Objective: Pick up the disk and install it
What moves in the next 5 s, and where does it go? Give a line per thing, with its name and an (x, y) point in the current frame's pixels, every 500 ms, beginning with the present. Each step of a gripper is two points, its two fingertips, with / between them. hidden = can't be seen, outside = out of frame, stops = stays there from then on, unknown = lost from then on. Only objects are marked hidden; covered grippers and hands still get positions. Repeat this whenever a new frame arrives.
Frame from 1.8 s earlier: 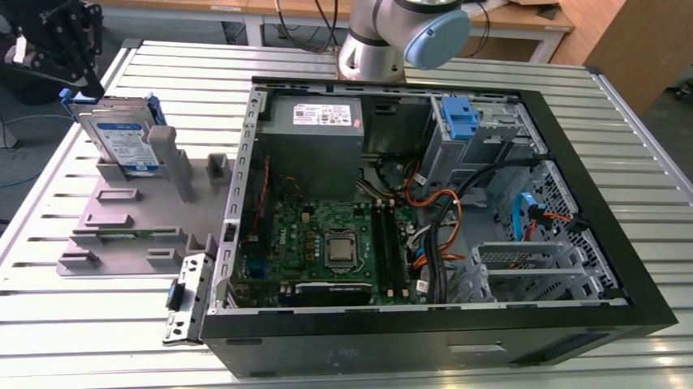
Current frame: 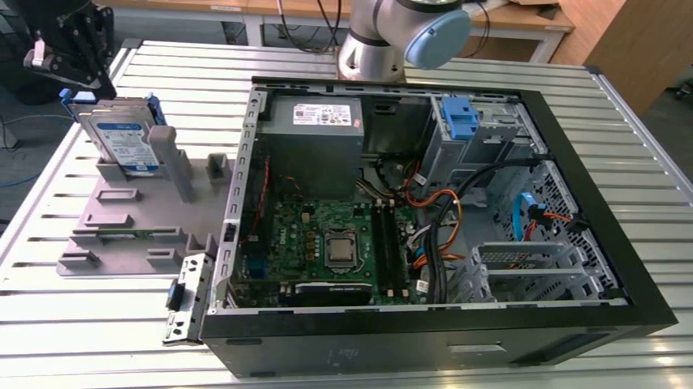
black robot gripper: (107, 99)/(109, 95) (107, 99)/(109, 95) (107, 99)/(109, 95) (107, 99)/(109, 95) (107, 99)/(109, 95) (106, 101)/(110, 93) (103, 103)/(111, 91) (101, 105)/(112, 88) (98, 108)/(112, 85) stops

